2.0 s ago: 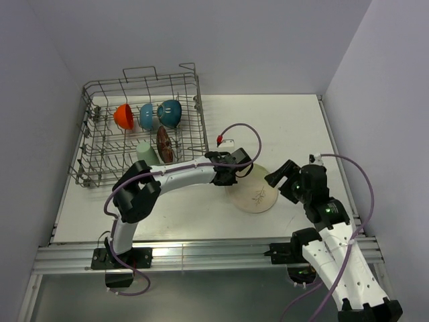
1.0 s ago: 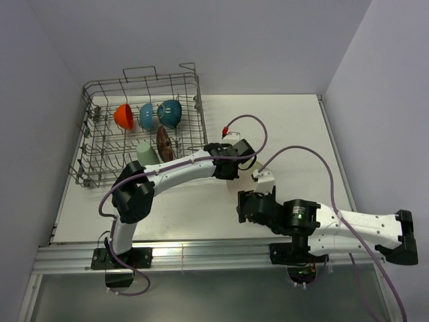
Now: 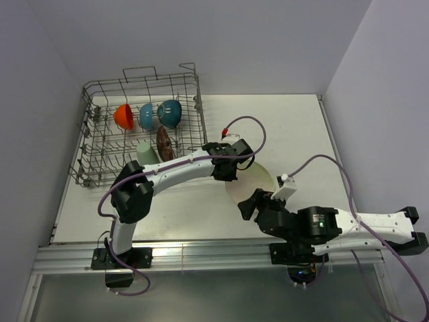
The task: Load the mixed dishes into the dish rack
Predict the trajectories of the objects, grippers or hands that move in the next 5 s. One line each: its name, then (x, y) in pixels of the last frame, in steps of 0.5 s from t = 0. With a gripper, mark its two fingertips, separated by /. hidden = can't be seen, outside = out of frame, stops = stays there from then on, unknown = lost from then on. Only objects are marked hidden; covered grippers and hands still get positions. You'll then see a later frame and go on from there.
robot's left gripper: (226, 178)/(226, 178) (226, 176)/(226, 176) (223, 169)/(223, 169) (222, 169)/(222, 169) (221, 171)/(221, 171) (221, 173)/(221, 173) (221, 176)/(221, 176) (221, 183)/(221, 183) (225, 183)/(225, 183) (226, 190)/(226, 190) (223, 195)/(223, 195)
robot's right gripper: (240, 203)/(258, 206) (243, 207)/(252, 218) (240, 212)/(249, 224) (241, 210)/(251, 222) (242, 205)/(249, 219) (244, 203)/(250, 216) (244, 197)/(247, 209) (246, 200)/(251, 211) (248, 200)/(252, 211) (252, 199)/(253, 203) (257, 206)/(257, 206)

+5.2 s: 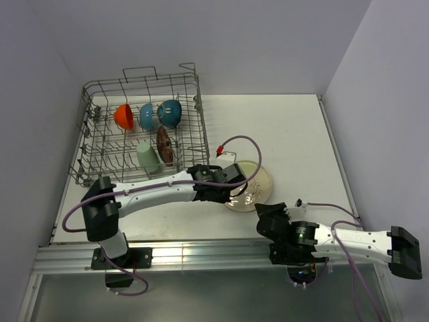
cream and green plate: (246, 186) (250, 177) (249, 176) (247, 175) (246, 173) (200, 145) (150, 119) (125, 131) (95, 132) (89, 135) (84, 137)
wire dish rack: (141, 129) (141, 129) (141, 129) (141, 129) (141, 129) (134, 124) (125, 120) (125, 125) stops
orange bowl: (124, 117) (124, 117) (124, 117) (124, 117) (124, 117) (119, 111) (114, 106) (113, 112) stops
small light blue bowl: (146, 117) (146, 117) (146, 117) (146, 117) (146, 117) hidden hidden (134, 114) stops
dark teal bowl: (170, 113) (170, 113) (170, 113) (170, 113) (170, 113) hidden hidden (157, 113) stops
pale green cup: (148, 157) (148, 157) (148, 157) hidden hidden hidden (128, 148) (128, 154) stops
brown saucer: (165, 146) (165, 146) (165, 146) (165, 146) (165, 146) (156, 141) (146, 138) (145, 144) stops
robot's left gripper: (221, 196)/(221, 196) (198, 184)/(216, 186) (206, 172)/(221, 175) (213, 171)/(226, 175) (221, 172)/(230, 176) (212, 166)/(213, 166) (128, 133)/(132, 132) (114, 137)/(117, 135) (85, 134)/(89, 132) (72, 141)/(76, 139) (69, 144)/(73, 142)
robot's right gripper: (258, 205)/(258, 205) (264, 199)/(264, 199) (268, 196)/(268, 196) (267, 195)/(268, 195) (268, 192)/(268, 192) (268, 176)/(272, 187) (261, 172)/(271, 183) (242, 175)/(260, 182) (206, 147)/(229, 152) (167, 124)/(189, 126) (174, 135)/(189, 135)

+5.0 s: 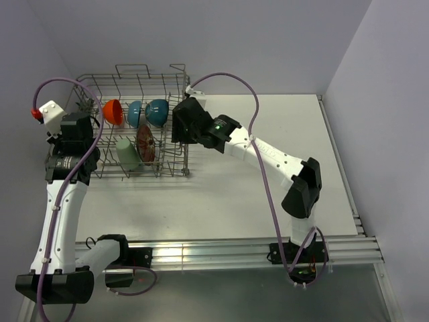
cream and green plate: (84, 138) (86, 141) (93, 143) (94, 144) (93, 141) (99, 142) (103, 150) (110, 156) (111, 160) (110, 162) (107, 164)
wire dish rack: (125, 125) (128, 130) (131, 133) (130, 135) (128, 137) (128, 138) (128, 138) (128, 138) (128, 139) (127, 140) (125, 143)
orange bowl: (113, 112) (111, 121) (110, 126) (110, 128) (109, 128) (109, 129) (110, 129) (110, 130) (110, 130) stops
small light blue bowl: (134, 114) (133, 120) (133, 123) (133, 125) (132, 127) (132, 128) (133, 128) (132, 128) (132, 129) stops
dark teal bowl: (157, 113) (156, 116) (157, 118) (156, 120) (156, 122) (156, 123) (156, 123) (156, 124) (156, 124) stops
pale green cup: (128, 154) (137, 161) (140, 164) (138, 166) (137, 168) (136, 169) (136, 170) (136, 170) (136, 171) (135, 173) (134, 175)
brown saucer: (145, 144) (153, 148) (156, 151) (154, 154) (153, 155) (153, 156) (153, 157) (153, 158) (153, 159) (152, 160) (150, 162)
robot's left gripper: (69, 144)/(73, 142) (74, 145)/(77, 143) (83, 147)/(87, 145) (87, 146)/(91, 144) (75, 140)/(79, 138) (91, 147)/(95, 146) (95, 149)/(99, 148) (103, 154)/(107, 154) (105, 155)/(109, 154) (100, 154)/(115, 150) (93, 155)/(118, 147)
robot's right gripper: (174, 135)/(189, 135) (192, 137)/(192, 137) (194, 138)/(197, 138) (191, 143)/(195, 142) (190, 145)/(194, 145) (190, 147)/(193, 146) (189, 147)/(193, 147) (189, 148)/(193, 148) (189, 149)/(193, 148) (187, 152)/(192, 152) (186, 154)/(191, 154)

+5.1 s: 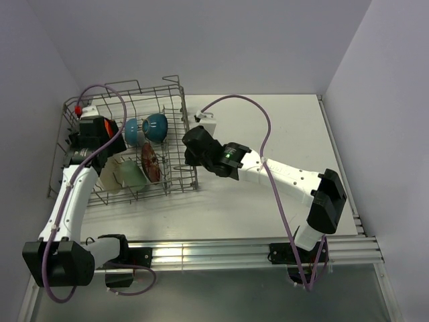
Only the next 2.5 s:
robot's left gripper: (91, 153)/(117, 145) (79, 144)/(105, 132) (85, 129)/(112, 118) (132, 140)/(149, 134) (153, 161)/(160, 162) (157, 173)/(161, 175)
robot's right gripper: (186, 155)/(191, 154) (175, 155)/(198, 153) (178, 145)/(202, 143) (207, 162)/(229, 157) (221, 198)/(235, 191) (225, 201)/(237, 196)

